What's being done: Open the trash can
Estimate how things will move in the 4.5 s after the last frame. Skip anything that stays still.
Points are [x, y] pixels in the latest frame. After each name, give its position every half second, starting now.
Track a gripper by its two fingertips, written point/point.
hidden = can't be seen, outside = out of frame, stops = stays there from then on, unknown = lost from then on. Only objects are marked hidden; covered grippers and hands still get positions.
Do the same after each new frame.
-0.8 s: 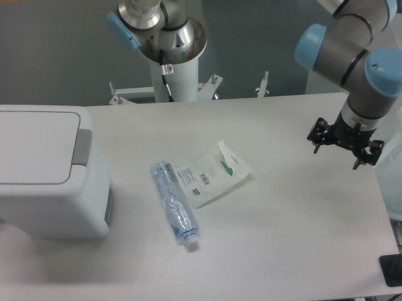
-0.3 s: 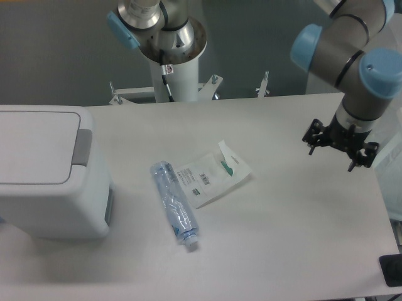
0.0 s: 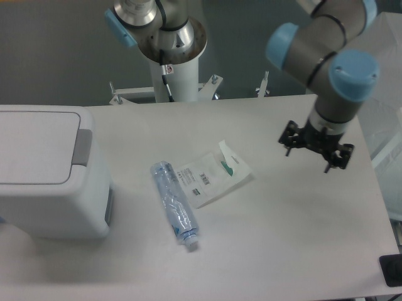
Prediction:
gripper: [328, 171]/[292, 155] [287, 171]/[248, 160] [228, 166]/[185, 155] [152, 168]/[105, 154] [128, 164]/[83, 148] [129, 166]/[85, 150] [130, 166]/[86, 151] [131, 166]/[86, 150] [210, 172]/[165, 160] [292, 164]/[249, 156]

